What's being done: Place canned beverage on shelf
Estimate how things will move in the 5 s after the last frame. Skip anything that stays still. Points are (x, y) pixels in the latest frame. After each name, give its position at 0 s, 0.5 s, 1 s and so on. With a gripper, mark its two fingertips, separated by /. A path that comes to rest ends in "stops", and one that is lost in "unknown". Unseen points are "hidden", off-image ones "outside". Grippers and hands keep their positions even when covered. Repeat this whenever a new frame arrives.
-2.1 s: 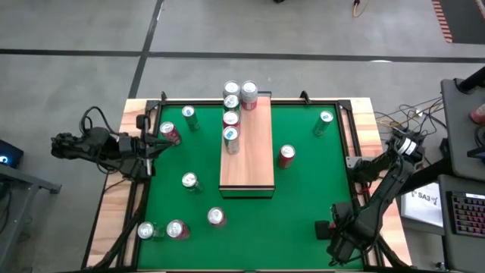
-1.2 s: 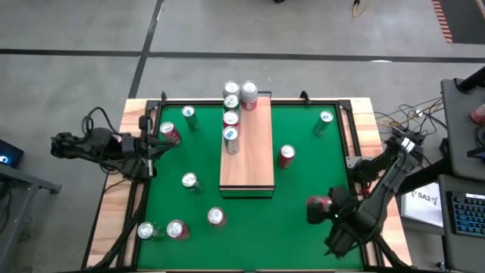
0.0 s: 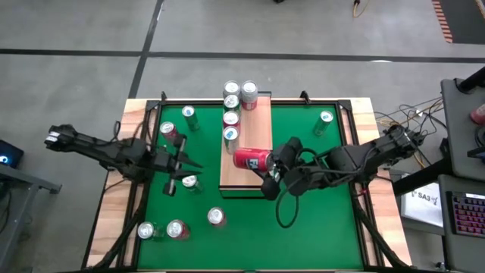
red soda can: (252, 159) (249, 163) (246, 168) (243, 167) (240, 169) (219, 182) (211, 182) (213, 182) (214, 177) (234, 149) (259, 116)
robot's left gripper: (204, 168)/(203, 172) (229, 157)/(227, 179) (241, 157)/(240, 178) (244, 155)/(244, 174) (242, 159)/(242, 177) (224, 173)/(221, 193) (218, 173)/(214, 194) (219, 172)/(216, 193) (219, 165)/(217, 191) (207, 139)/(213, 163) (196, 138)/(200, 159)
robot's right gripper: (254, 169)/(264, 154) (249, 178)/(258, 162) (248, 176)/(257, 161) (245, 174)/(254, 160) (242, 177)/(253, 156) (242, 195)/(246, 165) (225, 197)/(227, 168) (208, 196)/(208, 166) (206, 189)/(206, 168) (225, 135)/(236, 119) (250, 116)/(265, 109)

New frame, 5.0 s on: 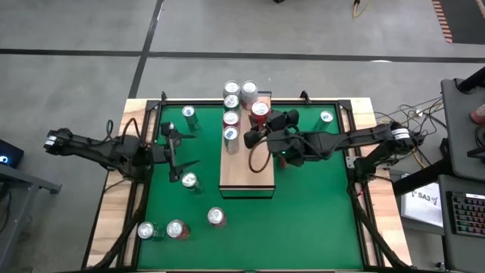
red soda can: (259, 116) (263, 126) (257, 126) (255, 126) stops
robot's left gripper: (196, 138)/(200, 159) (185, 133)/(190, 154) (185, 132)/(190, 153) (183, 129)/(189, 149) stops
robot's right gripper: (250, 116)/(265, 109) (254, 123)/(267, 118) (246, 125)/(258, 118) (242, 123)/(255, 116) (244, 122)/(256, 116) (244, 124)/(257, 117) (243, 124)/(258, 116) (243, 122)/(259, 114) (238, 114)/(255, 104) (250, 112)/(264, 106) (277, 120)/(277, 120)

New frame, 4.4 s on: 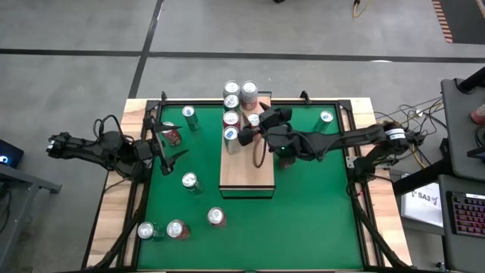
robot's left gripper: (182, 128)/(189, 149) (182, 128)/(189, 149) (183, 128)/(189, 149) (182, 128)/(189, 149) (182, 128)/(189, 149) (182, 128)/(189, 149) (182, 128)/(189, 149) (182, 128)/(189, 149) (183, 128)/(189, 149) (190, 138)/(193, 158) (194, 147)/(194, 153)
robot's right gripper: (243, 112)/(259, 103) (278, 118)/(278, 118) (271, 122)/(271, 122) (264, 121)/(264, 121) (261, 119)/(261, 119) (262, 120)/(262, 120) (258, 131)/(258, 131) (256, 130)/(256, 130) (263, 127)/(263, 127) (267, 123)/(267, 123) (258, 121)/(258, 121)

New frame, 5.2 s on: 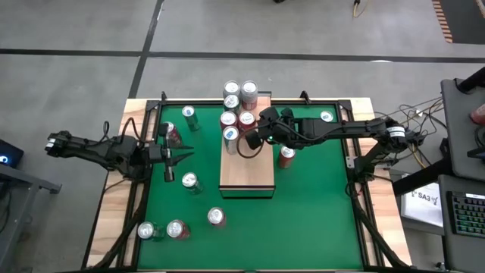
robot's left gripper: (194, 149)/(194, 152) (203, 143)/(204, 145) (213, 129)/(214, 131) (210, 130)/(210, 132) (206, 137)/(206, 139) (204, 138)/(205, 140) (205, 138)/(205, 140) (205, 138)/(205, 140) (211, 142)/(211, 144) stops
robot's right gripper: (257, 122)/(257, 122) (259, 119)/(259, 119) (259, 119)/(259, 119) (251, 132)/(251, 132) (244, 142)/(244, 142) (244, 139)/(244, 139) (240, 138)/(240, 138) stops

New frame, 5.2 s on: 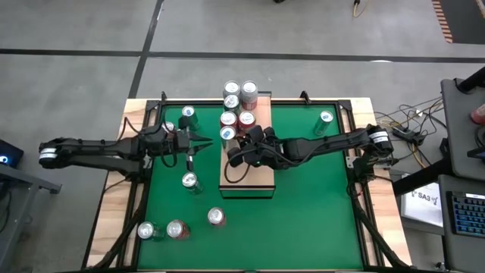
robot's left gripper: (213, 140)/(213, 142) (208, 139)/(208, 141) (203, 137)/(204, 140) (195, 136)/(196, 138) stops
robot's right gripper: (237, 138)/(237, 138) (237, 138)/(237, 138) (239, 135)/(239, 135) (242, 109)/(242, 109) (247, 92)/(247, 92) (242, 97)/(242, 97) (241, 99)/(241, 99) (239, 100)/(239, 100) (238, 101)/(238, 101) (236, 92)/(236, 92) (236, 81)/(236, 81)

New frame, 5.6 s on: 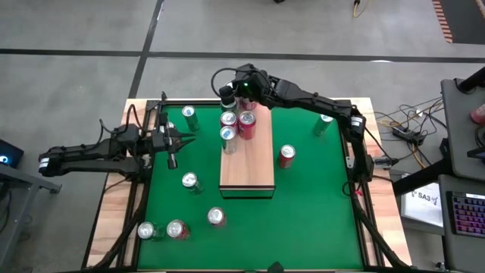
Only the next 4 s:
robot's right gripper: (233, 82)/(233, 82) (234, 84)/(234, 84) (234, 86)/(234, 86) (234, 87)/(234, 87) (234, 87)/(234, 87) (233, 88)/(233, 88) (235, 83)/(235, 83) (268, 86)/(268, 86) (260, 88)/(260, 88)

